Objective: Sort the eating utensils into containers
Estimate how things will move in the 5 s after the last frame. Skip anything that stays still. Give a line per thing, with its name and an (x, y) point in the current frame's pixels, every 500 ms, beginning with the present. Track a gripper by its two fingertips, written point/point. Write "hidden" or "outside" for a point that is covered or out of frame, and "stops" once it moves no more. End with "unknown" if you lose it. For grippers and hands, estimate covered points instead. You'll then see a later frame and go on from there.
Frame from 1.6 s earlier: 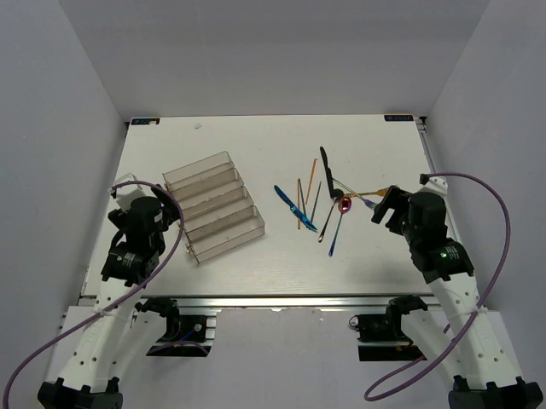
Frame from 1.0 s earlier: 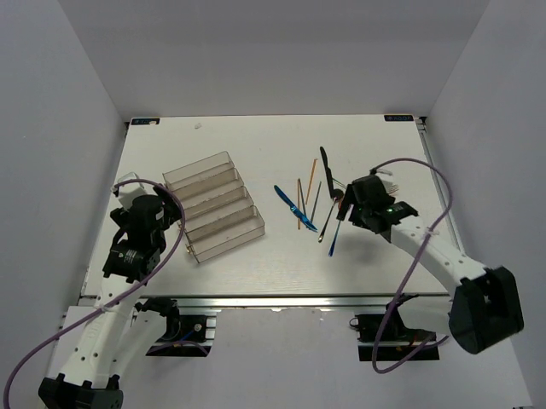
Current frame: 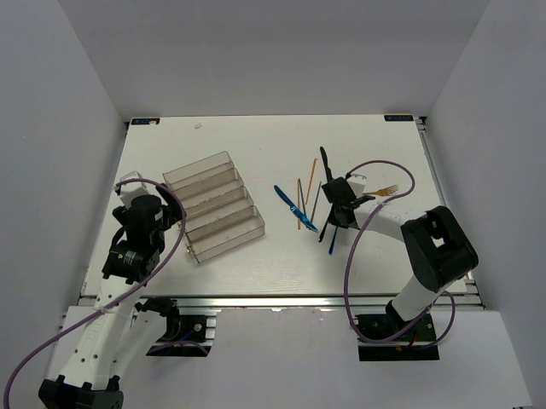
iridescent spoon: (340, 225) (322, 222) (302, 219) (270, 213) (260, 223) (251, 222) (237, 220) (229, 223) (222, 227) (225, 236) (227, 237)
robot's left gripper: (145, 216)/(173, 202) (149, 215)/(176, 201) (203, 194)/(222, 186) (224, 196)/(239, 192) (230, 201)/(246, 199) (233, 200)/(233, 200) (172, 204)/(172, 204) (175, 218)/(175, 218) (191, 229)/(191, 229) (191, 239)/(198, 222) (180, 211)/(199, 190)
robot's right gripper: (339, 220)/(339, 220) (344, 217)/(344, 217) (295, 214)/(295, 214) (264, 209)/(264, 209) (253, 220)/(253, 220) (243, 228)/(262, 211) (280, 204)/(306, 193) (287, 207)/(313, 197) (293, 208)/(319, 198) (294, 206)/(320, 196) (298, 206)/(323, 198)

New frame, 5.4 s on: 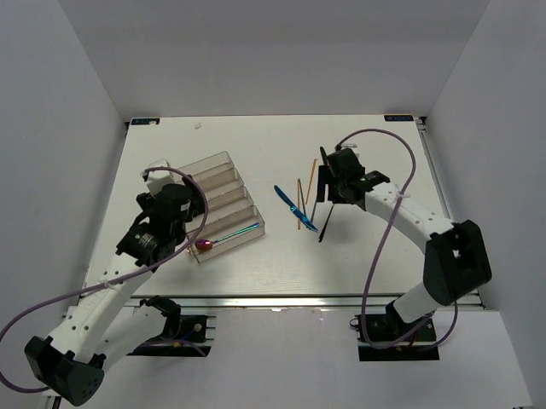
black spoon: (330, 214) (330, 214) (331, 215) (330, 205) (284, 213) (239, 215) (226, 226) (225, 235) stops
robot's left gripper: (167, 207)/(196, 196) (165, 213)/(195, 204) (167, 213)/(197, 205) (183, 210)/(211, 203) (215, 201)/(237, 191) (124, 213)/(150, 191) (119, 220)/(146, 199) (121, 219)/(149, 198) (122, 218)/(150, 199) (135, 214)/(165, 198) (141, 212)/(171, 197)
robot's right gripper: (322, 197)/(346, 197) (327, 205)/(337, 206) (332, 211)/(332, 211) (330, 197)/(330, 197) (280, 212)/(280, 212) (236, 216)/(236, 216) (223, 230)/(223, 230) (231, 242)/(220, 218) (251, 175)/(271, 155) (281, 186)/(296, 176) (284, 197)/(292, 192)

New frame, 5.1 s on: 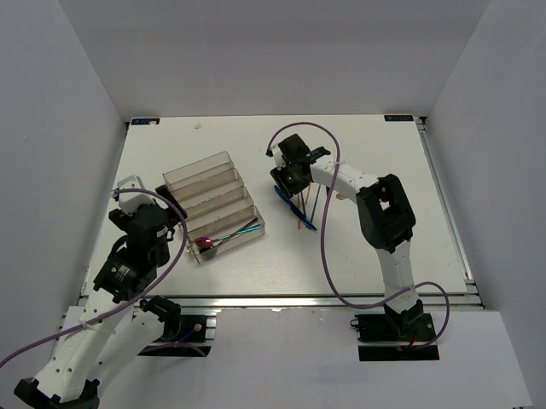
blue knife: (295, 209) (293, 208) (293, 208) (286, 203) (247, 192) (219, 205) (214, 209) (215, 214) stops
robot's left gripper: (141, 212)/(171, 197) (143, 212)/(173, 198) (144, 211)/(174, 198) (143, 211)/(173, 197) (134, 212)/(163, 196) (129, 214)/(157, 197) (131, 214)/(160, 197) (132, 214)/(161, 197) (133, 213)/(162, 197) (138, 212)/(167, 197) (140, 212)/(170, 197)
robot's right gripper: (284, 198)/(292, 192) (285, 206)/(291, 201) (287, 204)/(289, 203) (284, 197)/(286, 196) (234, 190)/(235, 187) (210, 208)/(209, 205) (207, 210)/(206, 207) (211, 215)/(206, 197) (251, 133)/(273, 120) (311, 140)/(331, 140) (320, 151)/(327, 151)

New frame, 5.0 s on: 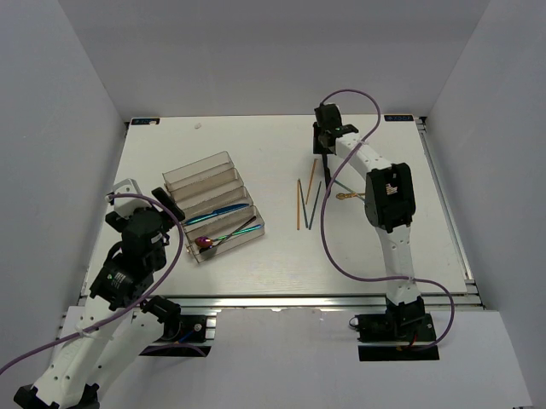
black knife: (327, 172) (327, 172) (327, 172) (326, 173) (326, 174) (308, 170) (253, 169) (228, 186) (215, 201) (213, 212) (216, 218)
robot's right gripper: (319, 151)/(327, 150) (324, 155)/(329, 155) (323, 162)/(328, 162) (323, 162)/(327, 162) (324, 163)/(328, 164) (316, 159)/(319, 159) (239, 160)/(241, 157) (210, 189)/(210, 186) (197, 206)/(197, 202) (201, 214)/(199, 205) (213, 196)/(220, 169)

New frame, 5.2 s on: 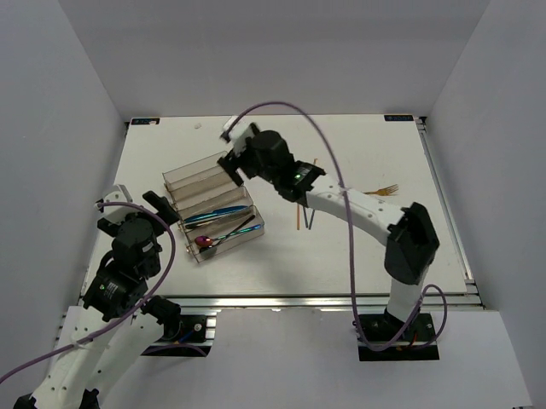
iridescent fork: hidden (356, 192) (356, 192) (356, 192) (356, 192) (356, 192) (344, 180) (292, 166) (217, 163) (210, 179) (212, 185)
robot's left gripper: (134, 213)/(163, 197) (147, 211)/(177, 198) (160, 209)/(190, 200) (164, 208)/(195, 200) (165, 208)/(195, 200) (164, 208)/(195, 200) (164, 208)/(195, 200) (154, 208)/(184, 197) stops
robot's right gripper: (228, 167)/(247, 145) (337, 180)/(364, 185) (353, 187)/(363, 186) (347, 179)/(355, 175) (347, 189)/(353, 185) (349, 187)/(350, 187) (351, 182)/(351, 182) (279, 166)/(279, 166) (208, 162)/(208, 162) (202, 179)/(202, 179) (206, 187)/(205, 181)

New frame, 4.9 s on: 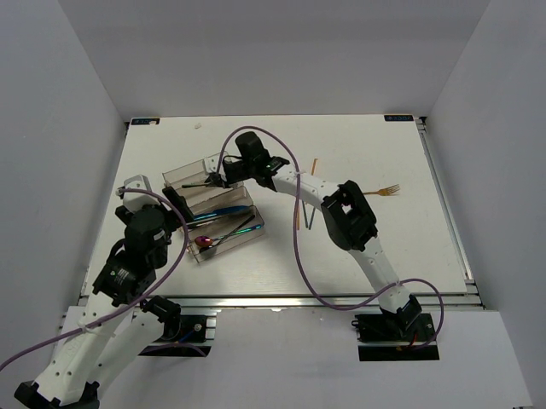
gold fork: (369, 193) (369, 193) (369, 193) (369, 193) (369, 194) (365, 190) (312, 163) (210, 158) (211, 174) (215, 182) (215, 199)
robot's right gripper: (205, 185)/(205, 183) (209, 187)/(212, 162) (317, 125)/(344, 132) (367, 173)/(378, 185) (370, 188)/(376, 199) (375, 195)/(375, 195) (311, 146)/(311, 146) (202, 158)/(202, 158) (200, 173)/(200, 173) (207, 181)/(207, 181) (213, 190)/(215, 165)

